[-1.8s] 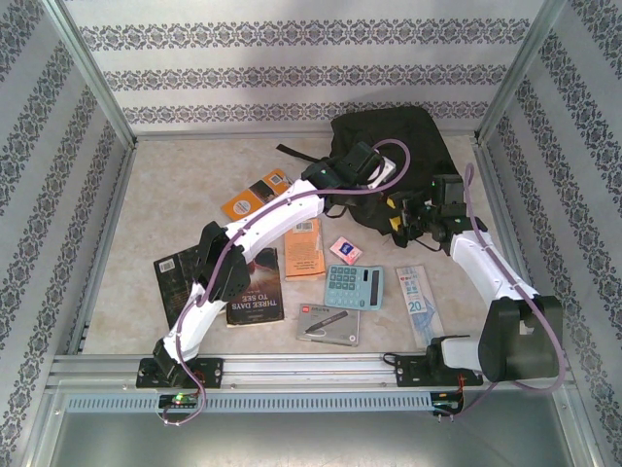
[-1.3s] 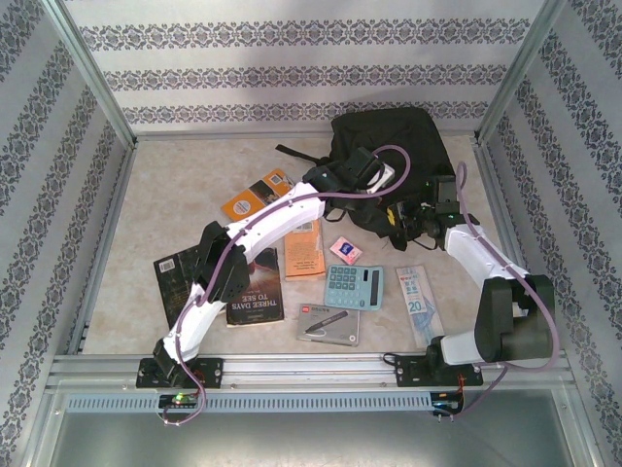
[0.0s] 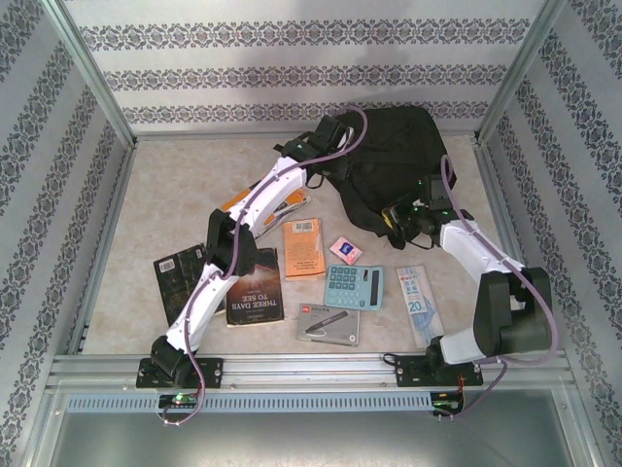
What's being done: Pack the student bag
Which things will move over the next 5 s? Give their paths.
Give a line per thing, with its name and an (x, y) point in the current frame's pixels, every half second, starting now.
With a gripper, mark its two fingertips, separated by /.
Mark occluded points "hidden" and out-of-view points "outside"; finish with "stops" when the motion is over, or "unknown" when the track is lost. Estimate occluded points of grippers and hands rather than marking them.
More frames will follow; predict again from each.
black backpack: (392, 169) (383, 165) (374, 165) (329, 165) (297, 151) (275, 133) (265, 143) (266, 169) (266, 196) stops
orange and gray booklet: (265, 203) (265, 203) (265, 203) (255, 209) (245, 213) stops
robot's left gripper: (337, 164)/(343, 166) (316, 153)/(333, 156) (294, 167)/(311, 169) (218, 148)/(238, 144) (197, 159)/(218, 154) (175, 159)/(196, 151) (177, 165)/(198, 157) (245, 180)/(264, 178) (280, 181)/(299, 184) (291, 192)/(309, 196) (296, 206)/(314, 211)
robot's right gripper: (385, 215)/(385, 216) (362, 201)/(364, 204) (342, 204)/(343, 205) (319, 106)/(320, 106) (283, 114)/(284, 114) (266, 66)/(266, 66) (278, 214)/(279, 214) (320, 221)/(329, 224) (329, 194)/(346, 206) (334, 194)/(335, 194) (331, 191)/(331, 192)

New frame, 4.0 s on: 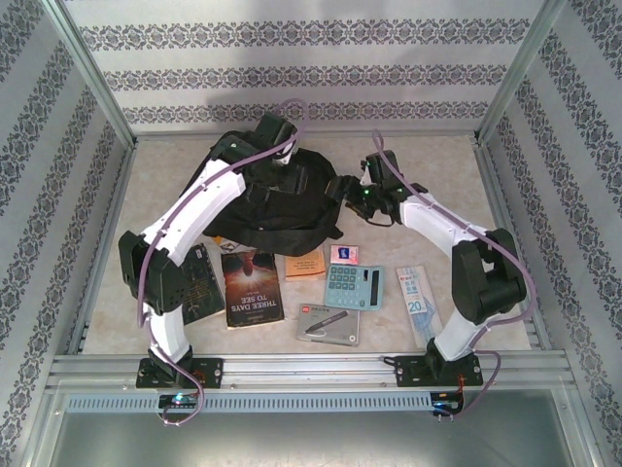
robot's left gripper: (280, 181)/(299, 184) (291, 192)/(309, 196) (296, 207)/(314, 211) (292, 216)/(310, 222) (293, 218)/(312, 224) (296, 221)/(299, 222) (265, 205)/(265, 205) (288, 192)/(307, 195) (301, 192)/(327, 192) (304, 201)/(323, 200) (301, 205)/(322, 208)
robot's right gripper: (329, 193)/(346, 205) (334, 193)/(334, 194) stops

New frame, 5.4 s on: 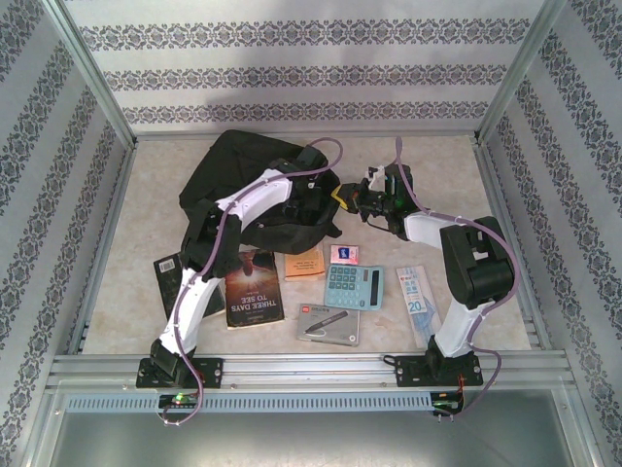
black backpack: (261, 194) (263, 192) (265, 190) (267, 191) (269, 195) (270, 195) (270, 193) (266, 189) (257, 182) stops
robot's left gripper: (306, 206)/(306, 206) (300, 183)/(300, 183) (294, 169)/(295, 169) (289, 156)/(290, 155) (284, 163)/(303, 157) (277, 163)/(296, 159) (290, 164)/(292, 163) (273, 155)/(273, 155) (257, 140)/(257, 140) (264, 141)/(264, 141) (265, 143)/(265, 143)
robot's right gripper: (333, 193)/(334, 194) (336, 193)/(336, 194) (338, 183)/(345, 191) (312, 169)/(313, 169) (290, 175)/(291, 175) (288, 167)/(288, 168) (289, 172)/(289, 173) (314, 162)/(323, 167) (332, 233)/(363, 236) (330, 250)/(363, 255) (333, 251)/(360, 256)

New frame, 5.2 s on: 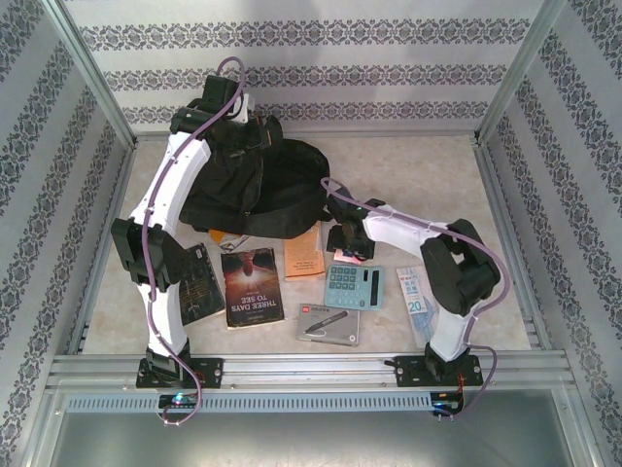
black backpack: (255, 182) (267, 183) (273, 185) (270, 180) (269, 185) stops
small pink box: (349, 254) (355, 202) (327, 191) (291, 188) (285, 190) stops
light blue calculator: (354, 287) (354, 287) (354, 287) (354, 287) (354, 287) (354, 287) (354, 287) (352, 285) (361, 255) (358, 209) (339, 182)
robot's left gripper: (266, 143)/(266, 143) (279, 135)/(279, 135) (287, 147)/(288, 147) (280, 133)/(281, 133) (278, 139)/(278, 139) (282, 147)/(282, 147) stops
robot's right gripper: (338, 248)/(361, 252) (355, 195)/(378, 202) (316, 171)/(336, 177) (282, 166)/(310, 176) (321, 157)/(357, 160) (366, 260)/(395, 267) (375, 287)/(390, 294) (371, 282)/(374, 283) (386, 268)/(388, 270) (389, 198)/(391, 200) (342, 179)/(344, 181)

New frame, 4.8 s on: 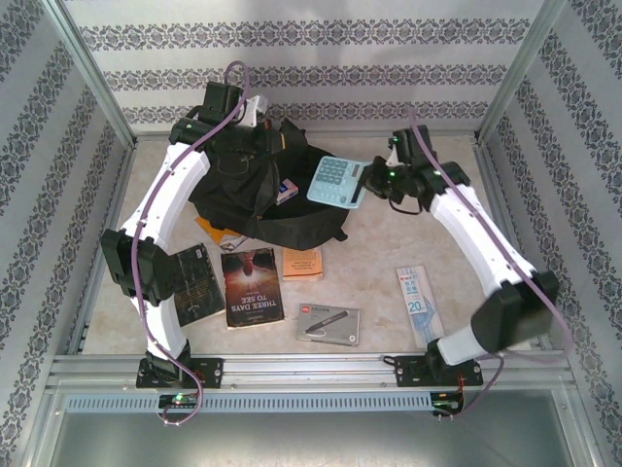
gray pen case: (328, 325) (328, 325) (328, 325) (328, 325) (328, 325) (329, 323) (335, 318) (345, 311) (345, 311) (346, 274) (335, 210)
robot's left gripper: (282, 145)/(283, 145) (283, 143)/(283, 143) (286, 143)/(286, 143) (287, 144)/(287, 144) (287, 157)/(287, 157) (287, 155)/(287, 155) (284, 155)/(284, 155) (284, 154)/(284, 154) (284, 154)/(284, 154) (283, 154)/(283, 153) (288, 143)/(288, 143)
robot's right gripper: (362, 182)/(364, 183) (316, 177)/(317, 178) (268, 170)/(283, 185) (294, 161)/(318, 169) (305, 270)/(331, 251) (311, 340)/(328, 306) (319, 314)/(341, 287) (324, 311)/(351, 290) (326, 316)/(352, 294) (327, 297)/(351, 281) (327, 167)/(350, 176)

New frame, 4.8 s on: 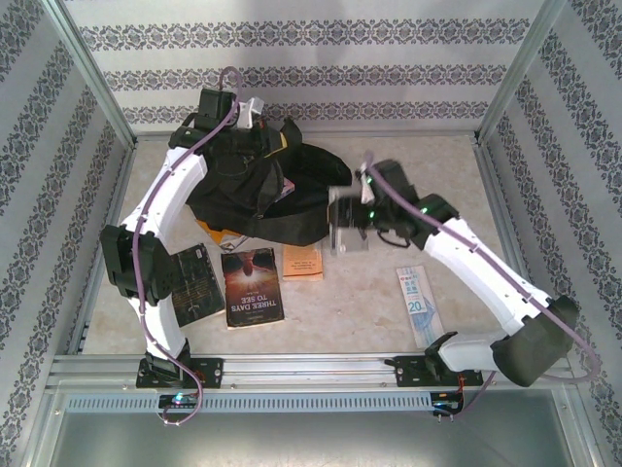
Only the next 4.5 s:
black backpack: (268, 186) (270, 179) (270, 172) (269, 175) (273, 184) stops
small pink box: (283, 189) hidden hidden hidden (299, 181) stops
gray pen case: (348, 220) (315, 196) (282, 180) (280, 178) hidden hidden hidden hidden hidden hidden
packaged ruler set: (421, 306) (421, 306) (421, 306) (421, 306) (421, 306) (420, 306) (404, 303) (373, 293) (366, 292) (364, 296)
robot's left gripper: (285, 145)/(285, 145) (288, 133)/(288, 133) (290, 118)/(290, 118) (280, 120)/(280, 119) (280, 149)/(280, 149) (290, 166)/(291, 166) stops
robot's right gripper: (333, 215)/(359, 215) (310, 150)/(327, 167) (272, 159)/(292, 184) (278, 156)/(306, 169) (319, 210)/(345, 215) (397, 272)/(426, 293) (393, 274)/(418, 296) (367, 243)/(392, 266) (371, 274)/(400, 292) (338, 286)/(367, 299)

